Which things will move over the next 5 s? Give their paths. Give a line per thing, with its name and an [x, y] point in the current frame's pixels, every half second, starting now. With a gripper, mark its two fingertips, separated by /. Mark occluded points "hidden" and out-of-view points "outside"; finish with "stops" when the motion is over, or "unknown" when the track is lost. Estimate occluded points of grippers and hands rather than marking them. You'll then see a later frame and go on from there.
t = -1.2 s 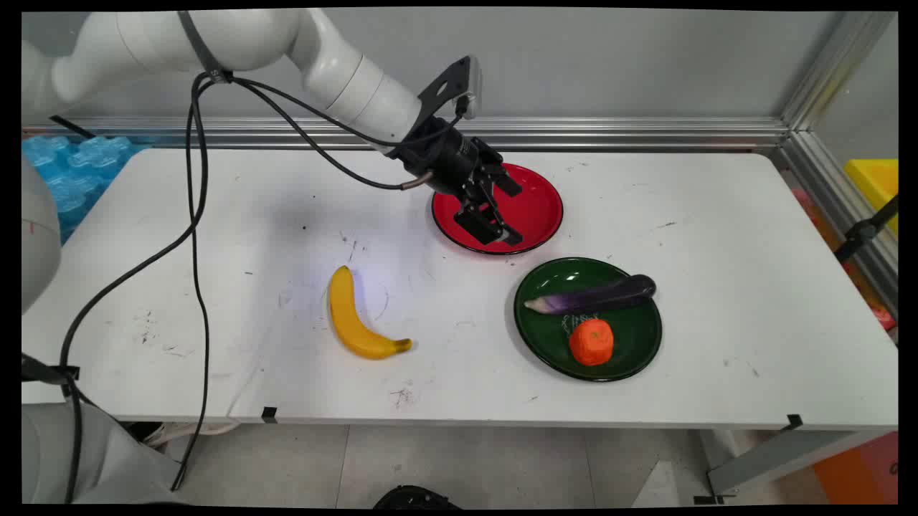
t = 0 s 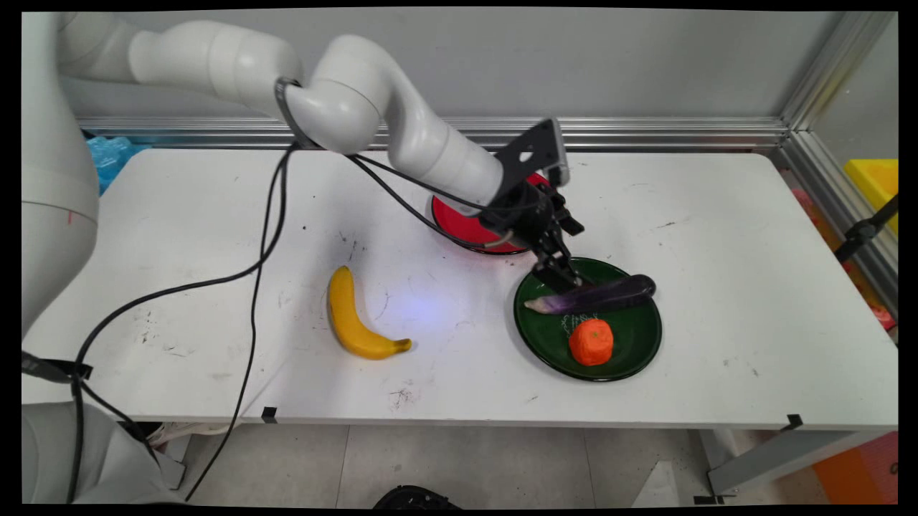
purple eggplant: [594, 297] [594, 297] [594, 297] [594, 297] [595, 296] [598, 291] [571, 270] [544, 249] [514, 231] [474, 229] [458, 218]
robot gripper: [579, 284]/[581, 229] [602, 295]/[597, 243] [622, 304]/[612, 256] [629, 307]/[617, 265] [628, 303]/[622, 280] [632, 297]/[627, 274] [603, 277]/[600, 254] [574, 258]/[574, 234] [542, 241]/[544, 216] [499, 239]/[501, 215] [481, 228]/[484, 205]

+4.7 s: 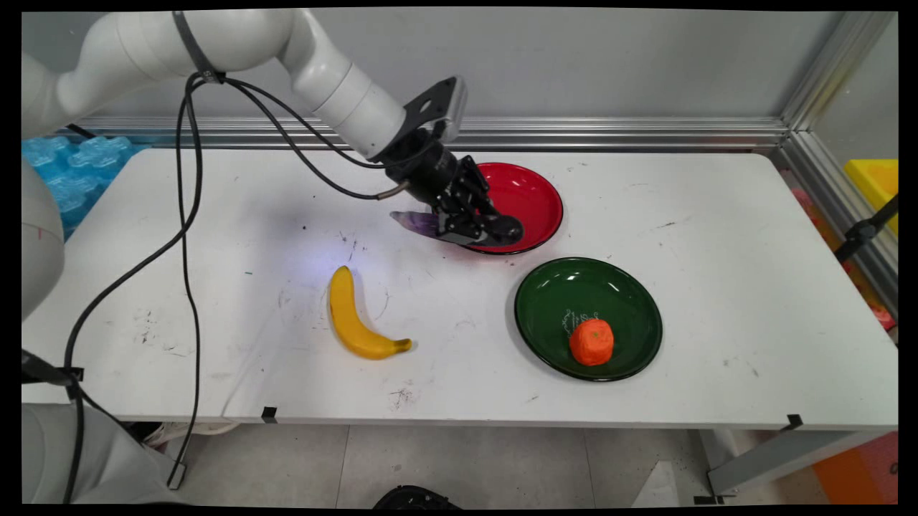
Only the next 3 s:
purple eggplant: [459, 226] [456, 210] [470, 193] [488, 181] [493, 185] [495, 193] [496, 198]
robot gripper: [483, 236]/[486, 214] [479, 220]/[482, 197] [492, 200]/[493, 180] [511, 188]/[510, 170] [518, 192]/[518, 167] [521, 199]/[523, 166] [524, 204]/[526, 165]

